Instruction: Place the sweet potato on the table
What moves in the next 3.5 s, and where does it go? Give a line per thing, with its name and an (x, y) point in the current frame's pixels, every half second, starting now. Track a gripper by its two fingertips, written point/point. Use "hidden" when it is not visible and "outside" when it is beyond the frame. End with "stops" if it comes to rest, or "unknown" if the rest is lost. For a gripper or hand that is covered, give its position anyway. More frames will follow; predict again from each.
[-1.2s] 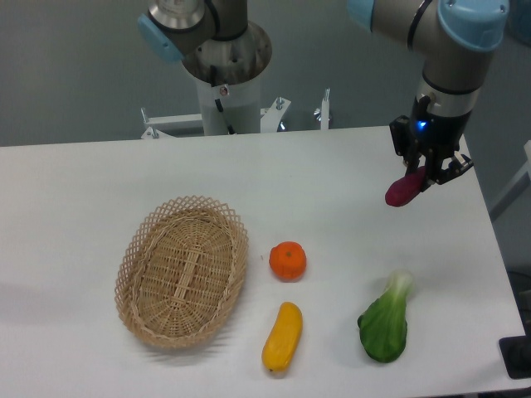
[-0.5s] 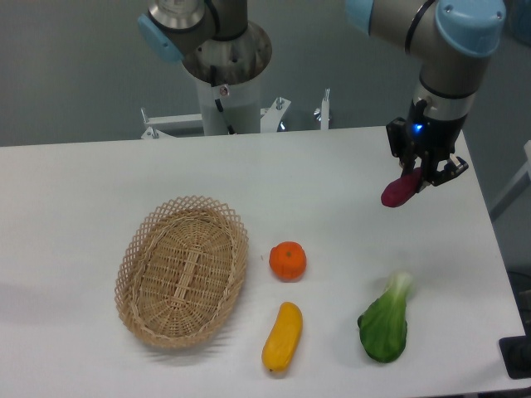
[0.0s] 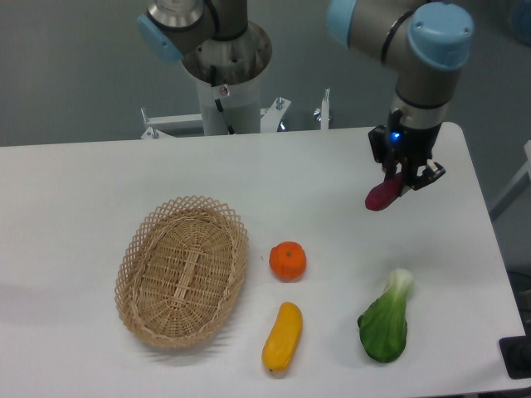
purple sweet potato: (386, 192) (374, 214) (361, 235) (347, 243) stops
gripper: (399, 190)/(390, 183) (388, 207)/(378, 202) (373, 230)/(362, 227) (357, 240)/(346, 235) (377, 244)/(338, 226) (400, 237)/(357, 220) (443, 217)/(396, 199) (469, 163)/(429, 137)

